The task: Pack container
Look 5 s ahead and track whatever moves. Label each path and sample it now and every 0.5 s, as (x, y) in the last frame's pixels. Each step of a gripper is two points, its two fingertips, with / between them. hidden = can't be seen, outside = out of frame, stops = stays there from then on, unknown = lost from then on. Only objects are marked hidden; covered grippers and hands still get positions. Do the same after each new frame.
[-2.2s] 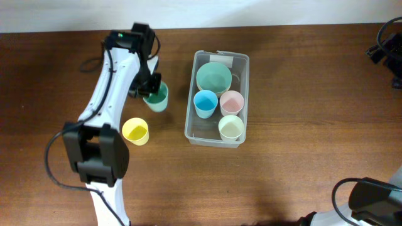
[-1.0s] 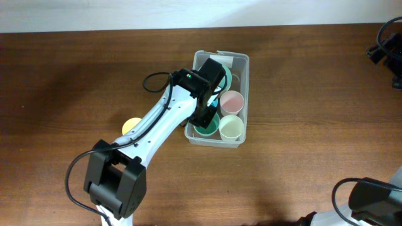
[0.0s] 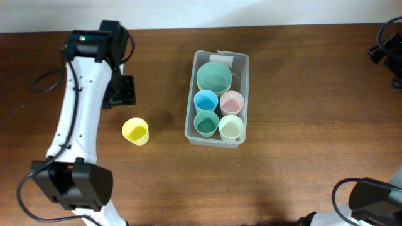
yellow cup: (136, 131) (136, 131) (139, 131) (145, 104) (182, 98) (224, 111) (231, 123) stops
robot's left gripper: (107, 108)/(128, 107) (111, 135)/(131, 131) (127, 138)/(132, 137) (134, 131)/(134, 131) (175, 89)/(176, 89) (212, 107)/(212, 107) (218, 117)/(222, 119) (177, 78)/(211, 90) (106, 52)/(148, 53) (90, 54)/(132, 50) (90, 54)/(132, 50)
robot's right gripper: (367, 52)/(392, 77) (367, 52)/(392, 77) (367, 52)/(392, 77) (367, 52)/(392, 77) (367, 52)/(392, 77) (367, 52)/(392, 77) (367, 52)/(392, 77) (367, 52)/(392, 77) (367, 52)/(392, 77) (360, 51)/(385, 75) (284, 50)/(322, 54)

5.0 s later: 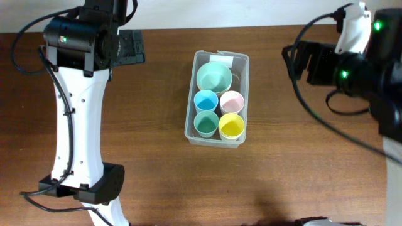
robot's left gripper: (90, 54)/(132, 50) (90, 54)/(132, 50) (90, 54)/(132, 50) (90, 54)/(132, 50) (90, 54)/(132, 50) (90, 54)/(132, 50) (56, 56)/(103, 45) (49, 124)/(88, 105) (73, 163)/(108, 148) (92, 163)/(127, 158) (97, 163)/(132, 160)
robot's right gripper: (284, 50)/(322, 54) (306, 58)/(349, 62) (290, 130)/(324, 134) (296, 140)/(327, 147) stops

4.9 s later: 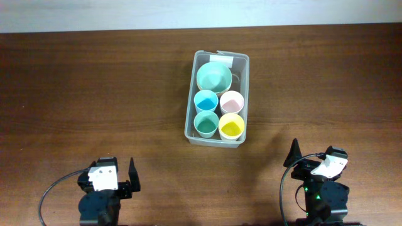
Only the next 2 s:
robot's left gripper: (96, 163)/(131, 159) (100, 171)/(134, 168) stops

